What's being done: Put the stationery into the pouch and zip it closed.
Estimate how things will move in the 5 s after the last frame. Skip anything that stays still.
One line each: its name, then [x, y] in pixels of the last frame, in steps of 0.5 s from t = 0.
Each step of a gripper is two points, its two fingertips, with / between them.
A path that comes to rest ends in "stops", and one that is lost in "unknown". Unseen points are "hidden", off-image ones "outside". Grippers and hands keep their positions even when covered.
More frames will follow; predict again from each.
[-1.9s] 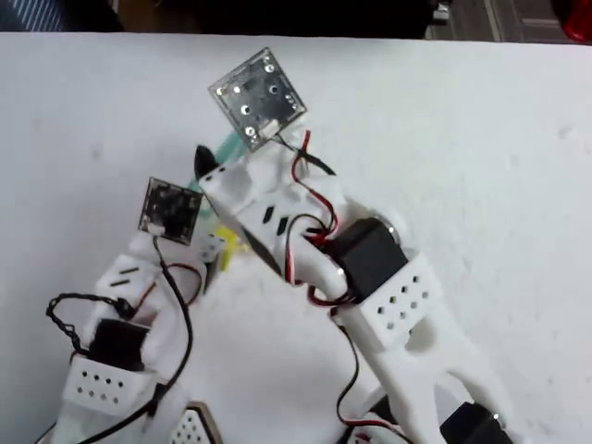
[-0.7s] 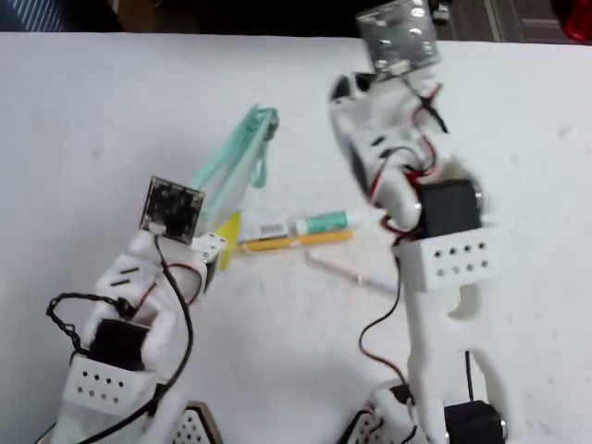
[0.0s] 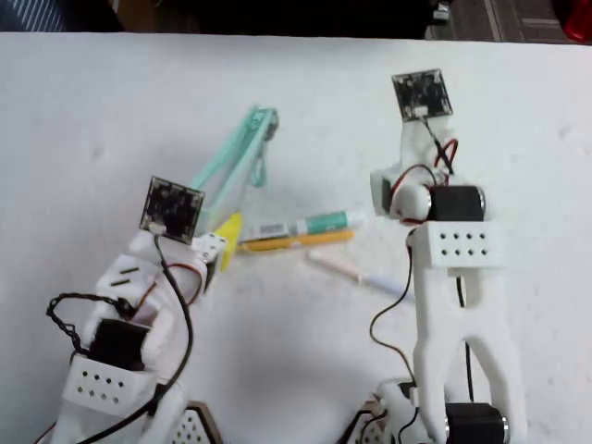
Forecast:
pink and lavender pen: [362, 277] [362, 277] [362, 277] [362, 277] [362, 277] [362, 277] [362, 277] [362, 277] [362, 277] [362, 277] [368, 240]
right gripper: [399, 181]/[423, 178] [380, 235]/[404, 225] [362, 269]/[385, 252] [362, 278]/[386, 257] [355, 285]/[380, 259] [347, 285]/[370, 258] [345, 284]/[365, 259] [342, 283]/[360, 262] [346, 278]/[355, 267] [346, 278]/[355, 267] [346, 237]/[360, 226]

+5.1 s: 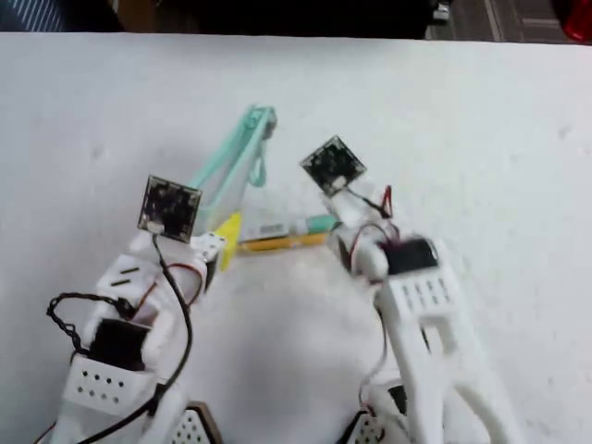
pink and lavender pen: [370, 231] [386, 234] [402, 237] [338, 180] [257, 120] [202, 109] [209, 136] hidden hidden hidden hidden
right gripper: [346, 227]/[361, 216] [367, 229]/[386, 217] [389, 232]/[412, 218] [326, 177]/[351, 165] [243, 115]/[269, 106] [181, 93]/[204, 83] [191, 124]/[212, 114] [206, 143]/[246, 114] [240, 141]/[281, 111] [301, 131]/[342, 112] [320, 167]/[362, 151]

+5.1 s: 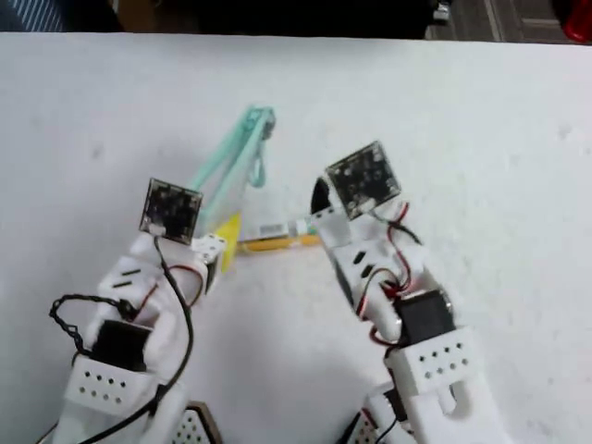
orange-yellow pen: [292, 242] [292, 242] [292, 242] [292, 242] [292, 242] [292, 242] [300, 244] [314, 247] [315, 247] [314, 251] [310, 253]
right gripper: [320, 177]/[362, 161] [314, 212]/[350, 196] [306, 234]/[335, 214] [299, 253]/[320, 229] [298, 257]/[312, 232] [299, 252]/[308, 233] [310, 251]/[316, 237] [328, 255]/[333, 241] [330, 255]/[335, 241] [314, 258]/[319, 244] [311, 260]/[316, 246]

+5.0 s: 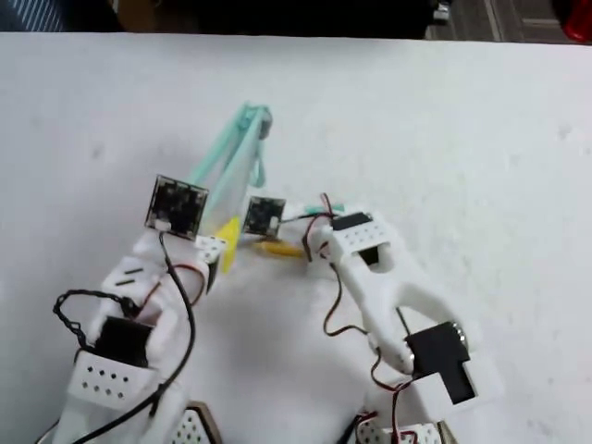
clear pouch with teal zipper: [225, 187] [225, 187] [225, 187] [225, 187] [232, 190] [238, 192] stops
orange-yellow pen: [310, 253] [333, 219] [350, 174] [376, 130] [364, 78] [261, 65] [225, 89] [232, 126] [243, 153] hidden hidden
left gripper: [238, 217]/[216, 208] [238, 217]/[216, 208] [238, 217]/[216, 208] [242, 218]/[218, 209] [252, 222]/[227, 211] [257, 225]/[232, 214] stops
right gripper: [311, 260]/[316, 246] [345, 236]/[356, 224] [359, 192]/[373, 182] [376, 148]/[393, 142] [351, 104]/[371, 101] [251, 93]/[272, 88] [221, 118]/[240, 113] [222, 144]/[241, 139] [229, 159]/[253, 148] [246, 157]/[290, 129] [345, 122]/[395, 109]

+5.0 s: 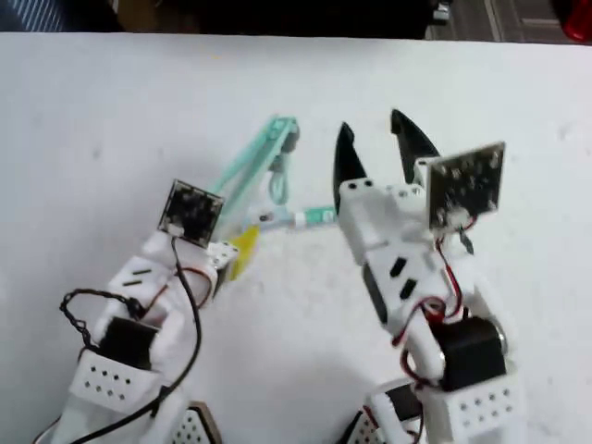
clear pouch with teal zipper: [241, 192] [238, 191] [235, 189] [228, 186] [206, 186] [189, 185] [185, 184] [185, 184] [187, 184] [204, 183] [231, 185]
orange-yellow pen: hidden hidden hidden hidden [190, 219] [176, 216] [172, 215] [172, 215] [175, 215] [193, 220] [205, 224]
left gripper: [258, 225]/[232, 214] [255, 223]/[229, 212] [252, 221]/[226, 210] [245, 217]/[217, 207] [223, 208]/[193, 200] [204, 202]/[174, 197] [198, 201]/[169, 196] [197, 199]/[169, 196] [201, 199]/[172, 196] [227, 208]/[197, 201] [257, 222]/[226, 210]
right gripper: [345, 122]/[395, 109] [338, 140]/[386, 128] [330, 158]/[376, 147] [316, 179]/[359, 166] [275, 223]/[304, 198] [258, 235]/[275, 205] [256, 232]/[266, 211] [263, 233]/[271, 215] [275, 234]/[284, 216] [300, 212]/[314, 198] [317, 181]/[333, 172]

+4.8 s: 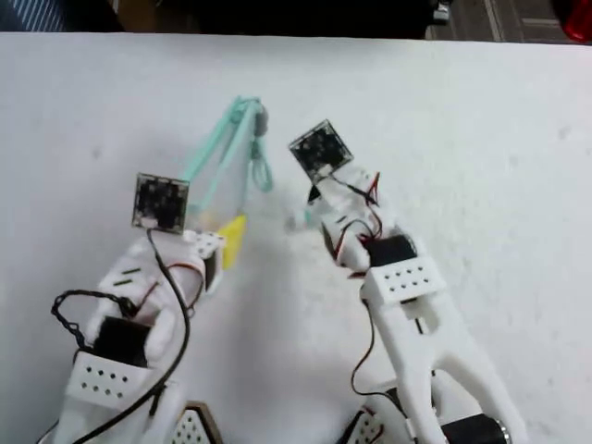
clear pouch with teal zipper: [218, 181] [250, 190] [262, 197] [302, 217] [300, 220] [300, 220] [280, 205] [267, 186] [257, 176] [247, 175] [240, 176]
pale blue pencil lead case: hidden [323, 168] [287, 155] [260, 157] [361, 150] [392, 171] [315, 169] [263, 162] [242, 163] [229, 172] [217, 179]
left gripper: [245, 216]/[215, 205] [276, 232]/[244, 217] [285, 250]/[260, 231] [288, 263]/[266, 241] [289, 254]/[264, 235] [288, 254]/[264, 235] [281, 249]/[255, 231] [262, 233]/[240, 218] [248, 230]/[221, 218] [240, 236]/[212, 223] [232, 240]/[211, 222]
right gripper: [314, 186]/[330, 176] [320, 175]/[337, 166] [277, 161]/[297, 149] [252, 164]/[274, 150] [351, 152]/[373, 145] [382, 172]/[403, 173] [306, 172]/[328, 168] [254, 167]/[276, 159] [231, 170]/[254, 161] [218, 180]/[240, 169] [207, 188]/[228, 174]

